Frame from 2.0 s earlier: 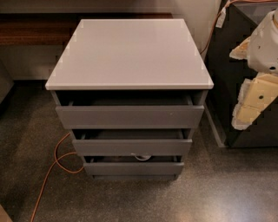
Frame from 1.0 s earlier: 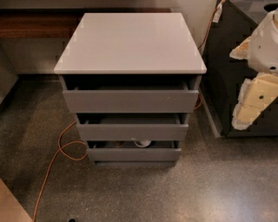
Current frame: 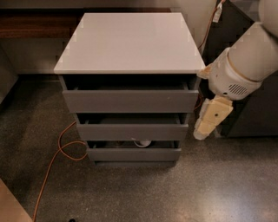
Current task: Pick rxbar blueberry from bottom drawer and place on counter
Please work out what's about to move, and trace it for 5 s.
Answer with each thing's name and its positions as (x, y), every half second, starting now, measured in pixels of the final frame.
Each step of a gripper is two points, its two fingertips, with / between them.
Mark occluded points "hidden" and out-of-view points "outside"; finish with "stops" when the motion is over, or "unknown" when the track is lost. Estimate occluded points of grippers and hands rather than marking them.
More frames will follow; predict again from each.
gripper: (198, 75)/(198, 137) (181, 88)/(179, 146) (170, 100)/(164, 155) (163, 108)/(154, 161) (159, 113)/(150, 165) (157, 121)/(150, 171) (158, 130)/(153, 176) (158, 136)/(155, 180) (156, 140)/(153, 182) (153, 142)/(152, 180) (152, 143)/(151, 181)

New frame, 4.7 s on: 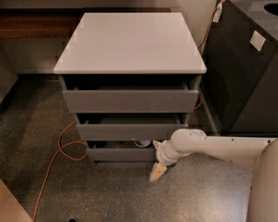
gripper: (153, 142)/(152, 180) (151, 143)/(150, 181) (149, 146)/(149, 182) (147, 149)/(147, 184) (146, 150)/(147, 185) (146, 151)/(147, 183) (150, 148)/(151, 179) (154, 145)/(156, 175) (156, 143)/(156, 171) (155, 144)/(155, 168) (155, 146)/(155, 162)

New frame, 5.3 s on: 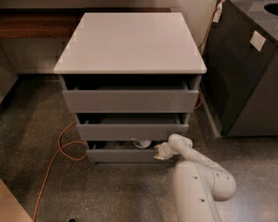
gray drawer: (134, 149) (134, 150) (134, 152) (133, 154) (133, 156) (133, 156) (134, 158) (134, 161) stops
white bowl: (142, 140) (142, 142) (142, 145) (142, 148) (142, 150) (143, 151) (143, 153) (143, 158) stops
copper can: (118, 139) (118, 140) (118, 143) (117, 146) (116, 148) (117, 149) (117, 150) (117, 155) stops
gripper: (155, 147)/(154, 157) (155, 149)/(154, 158) (154, 152)/(154, 161) (153, 156)/(153, 164) (152, 159)/(152, 166) (152, 159)/(153, 167) (153, 162)/(154, 170) (154, 166)/(155, 175) stops

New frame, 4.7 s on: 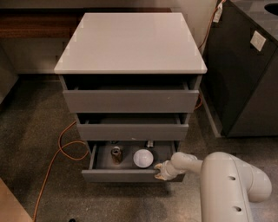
gray drawer: (134, 161) (134, 161) (134, 162) (133, 164) (133, 165) (133, 165) (133, 165) (133, 165) (133, 165) (133, 165) (133, 167)
white bowl: (143, 158) (143, 158) (143, 160) (143, 163) (143, 164) (143, 164) (143, 164) (143, 164) (143, 164) (143, 165) (143, 168)
copper can: (117, 155) (117, 155) (116, 157) (116, 159) (116, 160) (116, 160) (116, 160) (116, 160) (116, 160) (116, 161) (116, 164)
dark blue can: (113, 136) (113, 136) (113, 137) (113, 140) (113, 140) (113, 140) (113, 140) (113, 140) (113, 140) (112, 141) (112, 143)
blueberry rxbar: (150, 140) (150, 140) (150, 142) (150, 144) (150, 145) (150, 145) (150, 145) (150, 145) (150, 145) (150, 146) (150, 148)
gripper: (154, 167)/(155, 176) (154, 167)/(155, 176) (155, 169)/(156, 178) (157, 161)/(158, 186) (157, 153)/(158, 184) (157, 149)/(157, 177) (156, 153)/(156, 167) (158, 160)/(159, 163) (159, 165)/(160, 167) (159, 171)/(160, 173) (158, 175)/(159, 177)

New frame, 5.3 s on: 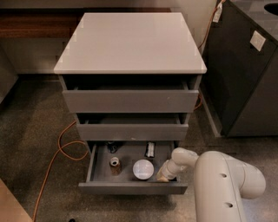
gray drawer: (133, 168) (133, 172) (133, 173) (133, 176) (133, 180) (133, 183) stops
white bowl: (143, 170) (143, 176) (143, 176) (144, 182) (144, 189) (144, 193) stops
copper can: (116, 166) (115, 172) (115, 173) (114, 179) (114, 185) (113, 189) stops
dark blue can: (112, 145) (111, 150) (111, 150) (111, 155) (110, 160) (110, 163) stops
blueberry rxbar: (150, 150) (150, 155) (150, 155) (151, 160) (151, 165) (151, 168) stops
gripper: (157, 178)/(158, 180) (156, 185)/(157, 187) (156, 186)/(157, 188) (156, 192)/(157, 194) (157, 199)/(159, 201) (158, 204)/(159, 206) (158, 205)/(159, 207) (158, 198)/(160, 201) (156, 187)/(160, 198) (153, 174)/(160, 195) (150, 160)/(159, 193)

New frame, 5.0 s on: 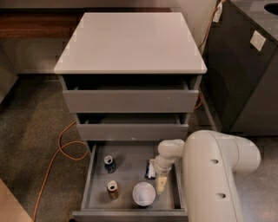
gripper: (150, 160)/(159, 193) (147, 160)/(161, 191) (143, 161)/(162, 189) (143, 161)/(163, 188) (143, 160)/(165, 187) (141, 160)/(165, 183) (139, 160)/(164, 180) (138, 161)/(163, 178) stops

